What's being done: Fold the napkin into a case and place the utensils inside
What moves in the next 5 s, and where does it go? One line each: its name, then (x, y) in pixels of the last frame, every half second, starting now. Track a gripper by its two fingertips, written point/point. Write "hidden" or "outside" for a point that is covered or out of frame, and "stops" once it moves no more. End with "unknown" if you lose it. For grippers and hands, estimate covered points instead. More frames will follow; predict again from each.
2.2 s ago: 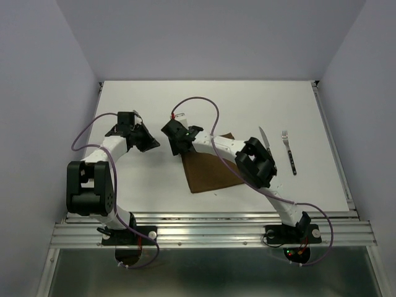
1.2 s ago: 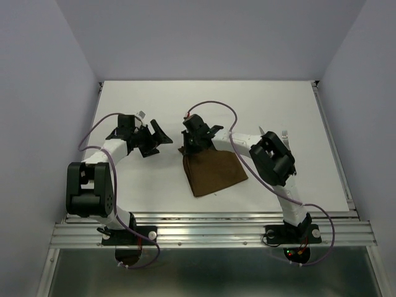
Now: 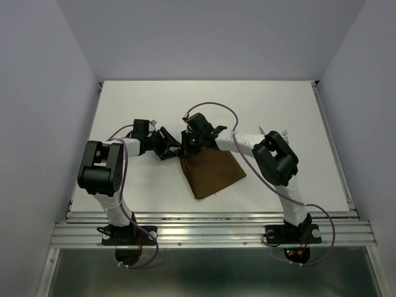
robot's left gripper: (177, 154)/(183, 146) (182, 152)/(182, 152) (180, 155)/(180, 155) (177, 154)/(177, 154) (177, 153)/(177, 153) (177, 153)/(177, 153) (177, 153)/(177, 153) (177, 154)/(177, 154) (172, 155)/(179, 147) (168, 151)/(176, 144) (165, 152)/(178, 143)
robot's right gripper: (179, 156)/(179, 156) (175, 156)/(187, 155) (179, 171)/(194, 165) (187, 182)/(198, 175) (186, 181)/(197, 174) (179, 181)/(191, 173) (185, 178)/(185, 178) (185, 174)/(185, 174) (185, 177)/(185, 177) (185, 175)/(185, 175) (185, 173)/(185, 173)

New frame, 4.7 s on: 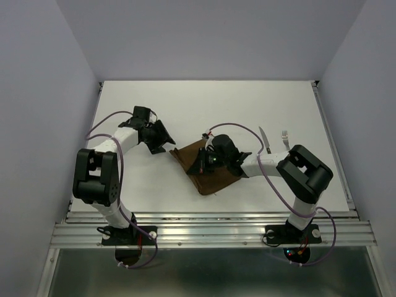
robot's left gripper: (166, 150)/(175, 143) (169, 156)/(182, 148) (174, 156)/(180, 152) (176, 155)/(177, 155) (176, 156)/(176, 155) (176, 154)/(176, 154) (172, 156)/(180, 151) (171, 153)/(176, 151) (174, 153)/(174, 153) stops
robot's right gripper: (186, 173)/(186, 173) (185, 173)/(185, 173) (185, 173)/(185, 173) (185, 173)/(185, 173) (188, 168)/(198, 169) (186, 155)/(186, 155) (188, 155)/(188, 155) (188, 155)/(188, 155) (188, 155)/(188, 155) (183, 151)/(183, 151) (184, 152)/(184, 152)

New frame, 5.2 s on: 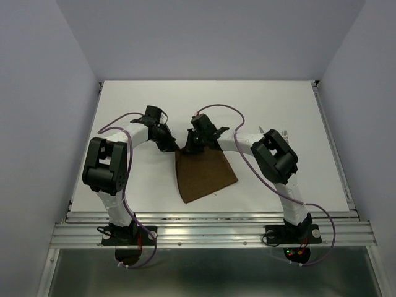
brown napkin: (203, 170) (204, 169) (205, 168) (205, 166) (204, 165) (202, 163) (201, 163) (200, 163) (198, 163) stops
robot's left gripper: (180, 150)/(180, 150) (182, 148)/(182, 148) (181, 146)/(181, 146) (180, 147)/(180, 147) (179, 147)/(179, 147) (179, 145)/(179, 145) (180, 142)/(180, 142) stops
robot's right gripper: (184, 152)/(184, 152) (183, 152)/(183, 152) (182, 153)/(182, 153) (185, 154)/(185, 154) (196, 146)/(196, 146) (202, 153)/(202, 153) (201, 153)/(201, 153) (201, 153)/(201, 153) (200, 154)/(200, 154) stops

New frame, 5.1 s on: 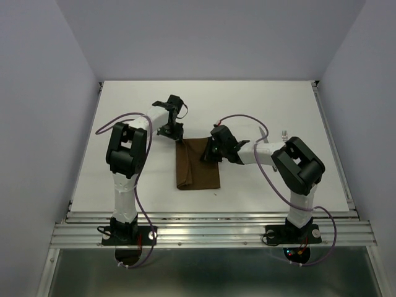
robot's left gripper: (180, 141)/(180, 141) (180, 140)/(180, 140) (180, 141)/(180, 141) (180, 141)/(180, 141) (180, 140)/(180, 140) (181, 139)/(181, 139) (181, 139)/(181, 139) (182, 139)/(182, 139) (180, 141)/(187, 133) (180, 135)/(186, 130) (183, 132)/(183, 132)
robot's right gripper: (201, 159)/(201, 159) (201, 161)/(210, 162) (190, 154)/(198, 155) (186, 157)/(194, 160) (182, 157)/(193, 159) (183, 160)/(191, 161) (183, 157)/(189, 159) (185, 156)/(185, 156) (189, 158)/(189, 158) stops

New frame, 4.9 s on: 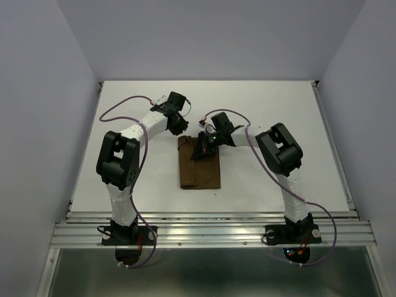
robot's left gripper: (183, 131)/(184, 130) (183, 136)/(183, 136) (189, 137)/(189, 137) (191, 136)/(191, 136) (192, 137)/(192, 137) (194, 140)/(194, 140) stops
robot's right gripper: (191, 159)/(191, 159) (192, 160)/(192, 160) (192, 160)/(192, 160) (193, 159)/(193, 159) (195, 159)/(195, 159) (194, 161)/(194, 161) (196, 149)/(201, 150) (197, 141)/(203, 143) (198, 141)/(202, 143) (200, 142)/(200, 142) (201, 142)/(201, 142)

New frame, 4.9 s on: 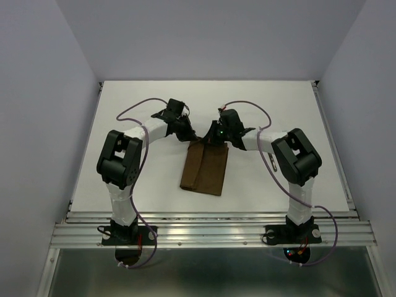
robot's left gripper: (197, 139)/(197, 139) (196, 141)/(196, 141) (196, 145)/(196, 145) (196, 145)/(196, 145) (196, 145)/(196, 145) (190, 153)/(190, 153) (190, 159)/(190, 159) (186, 162)/(186, 162) (188, 174)/(188, 174) (187, 165)/(187, 165) (189, 181)/(189, 181)

